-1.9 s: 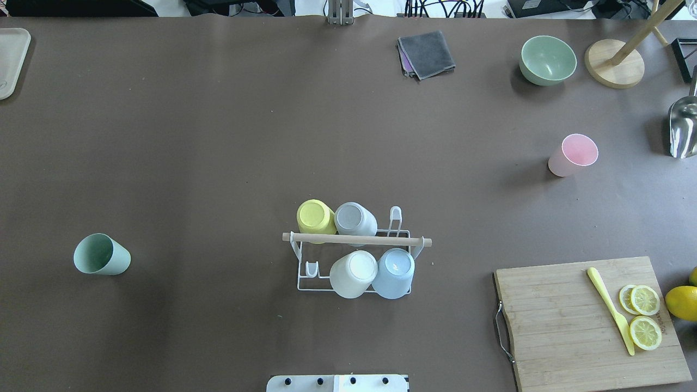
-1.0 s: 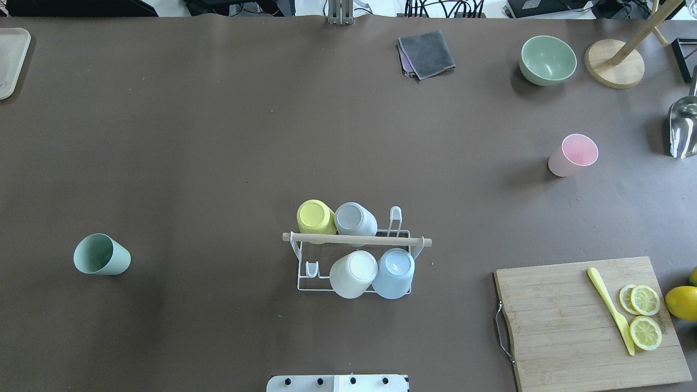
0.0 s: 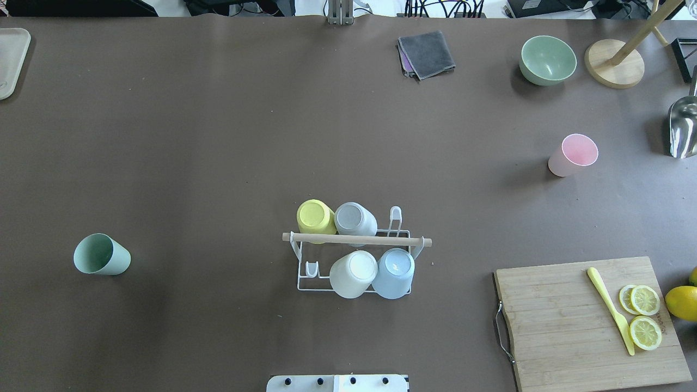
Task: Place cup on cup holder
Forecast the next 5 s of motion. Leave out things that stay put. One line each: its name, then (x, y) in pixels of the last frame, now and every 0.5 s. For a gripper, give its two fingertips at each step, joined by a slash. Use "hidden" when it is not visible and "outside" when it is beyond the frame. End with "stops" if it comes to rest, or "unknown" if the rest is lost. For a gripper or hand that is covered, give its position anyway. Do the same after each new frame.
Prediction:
robot's left gripper: outside outside outside outside outside/(17, 177) (41, 162)/(66, 205) (81, 202)/(95, 247) (102, 228)/(110, 273) (112, 229)/(109, 273) (115, 235)/(111, 278) (112, 238)/(107, 281)
robot's right gripper: outside outside (672, 149)/outside (614, 137)/(658, 126) (591, 144)/(624, 118) (559, 129)/(583, 101) (532, 140)/(552, 110) (542, 150)/(558, 120) (549, 160)/(564, 130) (550, 166)/(562, 135) (553, 170)/(564, 139)

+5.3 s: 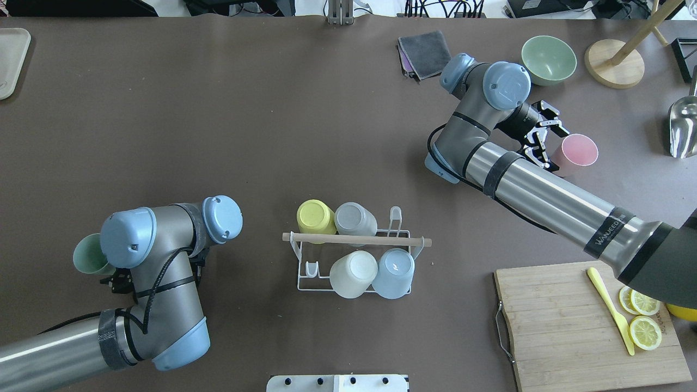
pink cup: (573, 156) (573, 156) (573, 156) (573, 156) (573, 156) (576, 155) (581, 152) (586, 140) hidden (502, 117) (463, 102)
mint green cup: (101, 255) (99, 255) (97, 256) (97, 256) (97, 256) (95, 256) (94, 257) (91, 256) hidden hidden (106, 183)
robot's left gripper: (110, 239)/(104, 281) (104, 241)/(98, 282) (99, 243)/(92, 284) (99, 241)/(92, 282) (99, 238)/(91, 279) (96, 239)/(89, 280) (94, 240)/(86, 282) (90, 242)/(84, 279) (78, 243)/(73, 275) (61, 217)/(59, 249) (76, 177)/(77, 210)
robot's right gripper: (556, 171)/(565, 139) (558, 172)/(565, 140) (561, 172)/(566, 140) (563, 170)/(568, 138) (566, 170)/(571, 138) (571, 170)/(575, 139) (579, 168)/(581, 144) (587, 156)/(588, 130) (561, 142)/(566, 116) (505, 129)/(516, 106) (460, 113)/(472, 94)

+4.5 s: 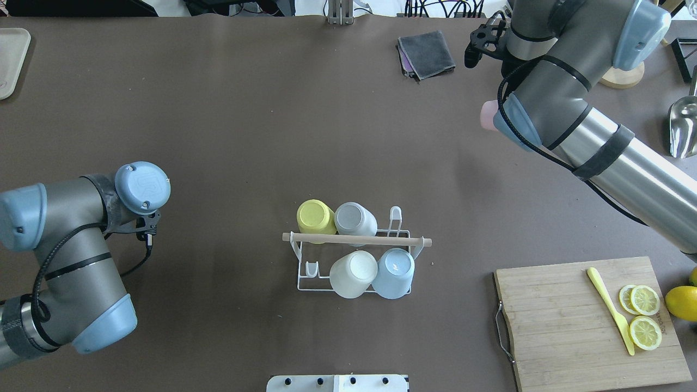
pink cup: (502, 117) (462, 102) (465, 96) (472, 91) (455, 96) (431, 110) (419, 150) (414, 178) (409, 187) (406, 192) (405, 194)
mint green cup: hidden (106, 183) (111, 175) (118, 166) (138, 163) (164, 159) (177, 161) (175, 163) (185, 196) (203, 228) (246, 229)
robot's left gripper: (61, 216)/(59, 249) (76, 177)/(78, 210) (90, 165)/(92, 199) (92, 155)/(94, 190) (127, 147)/(128, 181) (169, 145)/(172, 178) (179, 144)/(183, 179) (179, 144)/(189, 180) (200, 176)/(210, 214) (220, 212)/(228, 255) (266, 207)/(273, 251)
robot's right gripper: (504, 129)/(515, 106) (460, 113)/(472, 94) (457, 115)/(467, 93) (468, 107)/(477, 82) (452, 97)/(463, 69) (422, 130)/(435, 102) (411, 166)/(423, 138) (406, 195)/(419, 166) (400, 203)/(413, 172) (396, 210)/(410, 177) (396, 211)/(409, 178)

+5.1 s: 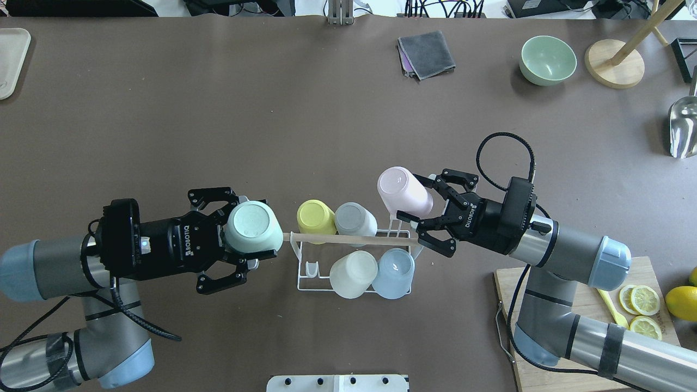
pink cup: (405, 194) (405, 195) (404, 196) (401, 203) (397, 212) (395, 220) stops
mint green cup: (252, 228) (274, 239) (297, 250) (303, 255) (304, 258) (308, 260) (311, 260) (315, 265) (314, 270) stops
robot's left gripper: (271, 206)/(278, 250) (305, 213)/(311, 254) (319, 230)/(325, 271) (322, 238)/(327, 279) (322, 239)/(327, 279) (325, 241)/(330, 280) (328, 242)/(333, 281) (329, 240)/(334, 282) (325, 235)/(332, 287) (325, 231)/(332, 284) (319, 190)/(330, 242)
robot's right gripper: (396, 211)/(409, 178) (396, 212)/(409, 180) (395, 212)/(409, 180) (393, 216)/(406, 184) (391, 222)/(407, 183) (398, 219)/(416, 176) (457, 224)/(466, 178) (561, 189)/(561, 150) (642, 163)/(655, 141) outside outside

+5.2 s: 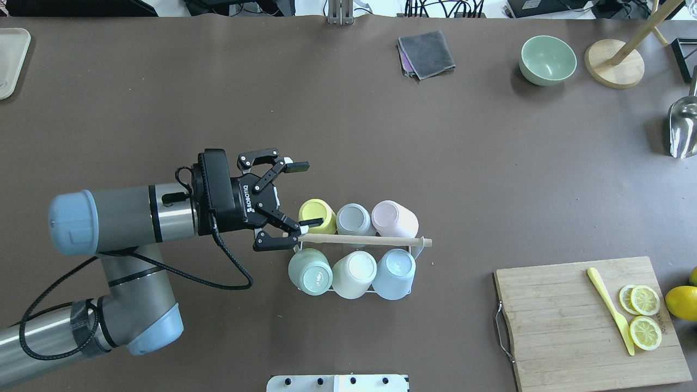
robot's left gripper: (309, 168)/(322, 220) (263, 140)/(282, 183) (195, 156)/(218, 191) (99, 176)/(129, 206) outside/(9, 211) outside outside outside outside stops

